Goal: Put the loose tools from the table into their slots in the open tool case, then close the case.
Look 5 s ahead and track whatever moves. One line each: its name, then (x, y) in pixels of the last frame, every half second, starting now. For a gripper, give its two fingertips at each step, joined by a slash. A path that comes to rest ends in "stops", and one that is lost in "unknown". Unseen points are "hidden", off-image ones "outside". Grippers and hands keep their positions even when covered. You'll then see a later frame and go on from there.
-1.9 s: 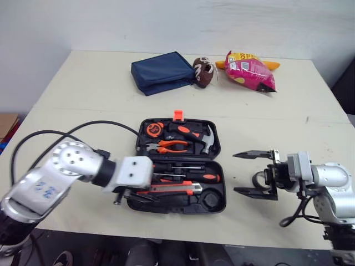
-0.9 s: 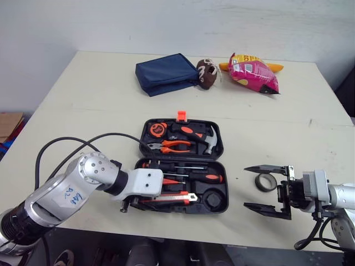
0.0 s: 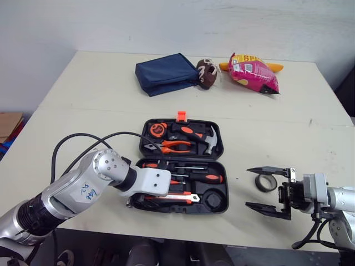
black tape roll: (266, 182) (266, 182) (266, 182) (266, 182) (266, 182) (266, 182) (263, 182) (262, 181) (261, 181) (256, 178) (251, 175)
left gripper: (161, 194)/(159, 206) (164, 193)/(163, 206) (176, 170)/(174, 191) (176, 186)/(175, 193) (178, 193)/(177, 197) (176, 185)/(175, 191) (109, 143)/(120, 162) (53, 146)/(73, 164) (119, 139)/(131, 166) (137, 148)/(145, 180) (155, 157)/(159, 194)
right gripper: (246, 170)/(245, 203) (246, 169)/(245, 202) (244, 170)/(243, 203) (245, 172)/(243, 205) (245, 172)/(242, 204) (251, 165)/(246, 196) (309, 165)/(295, 190) (341, 166)/(326, 189) (296, 155)/(286, 179) (279, 163)/(271, 180) (261, 171)/(256, 181)

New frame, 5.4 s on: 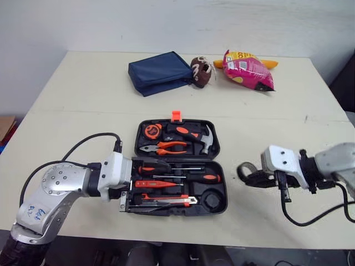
orange and black utility knife: (169, 201) (171, 201) (173, 201) (174, 201) (176, 203) (177, 205) (175, 204) (175, 203) (175, 203) (175, 203) (178, 203)
black tape roll: (247, 172) (217, 199) (218, 198) (219, 198) (221, 199) (222, 201) (220, 201) (219, 201) (219, 201) (219, 201) (222, 201)
black plastic tool case: (177, 168) (180, 168) (181, 168) (182, 169) (183, 170) (185, 171) (184, 170) (184, 170) (184, 170) (183, 170) (186, 169)
left gripper: (170, 165)/(171, 205) (161, 170)/(163, 209) (159, 171)/(160, 209) (158, 169)/(159, 206) (157, 169)/(159, 206) (156, 168)/(158, 206) (154, 167)/(157, 203) (136, 160)/(140, 185) (114, 151)/(119, 162) (128, 162)/(129, 164) (149, 160)/(149, 162)
right gripper: (246, 177)/(245, 182) (220, 201)/(219, 210) (221, 200)/(220, 209) (222, 199)/(220, 209) (222, 199)/(220, 214) (222, 199)/(220, 218) (210, 206)/(209, 213) (218, 188)/(218, 193) (231, 166)/(231, 168) (225, 162)/(225, 164) (220, 161)/(220, 164)

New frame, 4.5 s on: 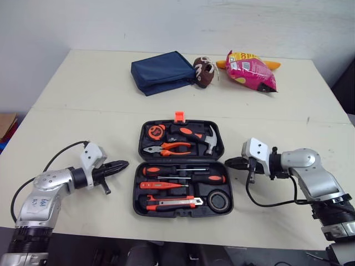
orange and black utility knife: (175, 203) (178, 203) (173, 197) (172, 197) (171, 196) (171, 195) (173, 189) (176, 179) (178, 175) hidden hidden
black tape roll: (219, 201) (222, 201) (217, 203) (216, 202) (215, 201) (215, 200) (217, 193) (219, 181) (220, 178) hidden hidden
black plastic tool case: (183, 170) (186, 169) (186, 166) (184, 166) (184, 165) (183, 165) (184, 157) (187, 142) (190, 145) (192, 161) (193, 167)
left gripper: (128, 162)/(129, 164) (149, 160)/(149, 162) (151, 149)/(151, 152) (146, 136)/(147, 139) (152, 132)/(152, 135) (159, 135)/(158, 139) (160, 132)/(159, 136) (155, 122)/(155, 126) (142, 125)/(145, 132) (112, 134)/(122, 147) (126, 133)/(133, 142)
right gripper: (225, 162)/(225, 164) (220, 161)/(220, 164) (223, 162)/(223, 165) (234, 155)/(234, 158) (229, 150)/(229, 153) (220, 147)/(220, 150) (219, 140)/(220, 144) (224, 129)/(223, 133) (233, 131)/(230, 136) (250, 153)/(245, 164) (241, 182)/(237, 191)

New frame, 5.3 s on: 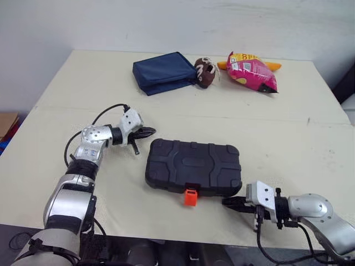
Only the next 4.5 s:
black plastic tool case: (194, 168) (189, 154) (181, 151) (183, 151) (183, 151) (182, 151) (180, 150) stops
left gripper: (155, 129)/(155, 131) (156, 139)/(156, 142) (160, 139)/(160, 141) (195, 128)/(195, 131) (199, 141)/(199, 144) (195, 139)/(195, 141) (191, 139)/(191, 141) (191, 140)/(191, 142) (120, 134)/(132, 147) (78, 131)/(96, 150)
right gripper: (222, 200)/(222, 203) (214, 167)/(214, 169) (207, 145)/(207, 147) (221, 143)/(220, 146) (211, 154)/(211, 157) (214, 165)/(213, 167) (205, 158)/(205, 160) (202, 147)/(202, 149) (250, 132)/(243, 149) (280, 123)/(268, 149)

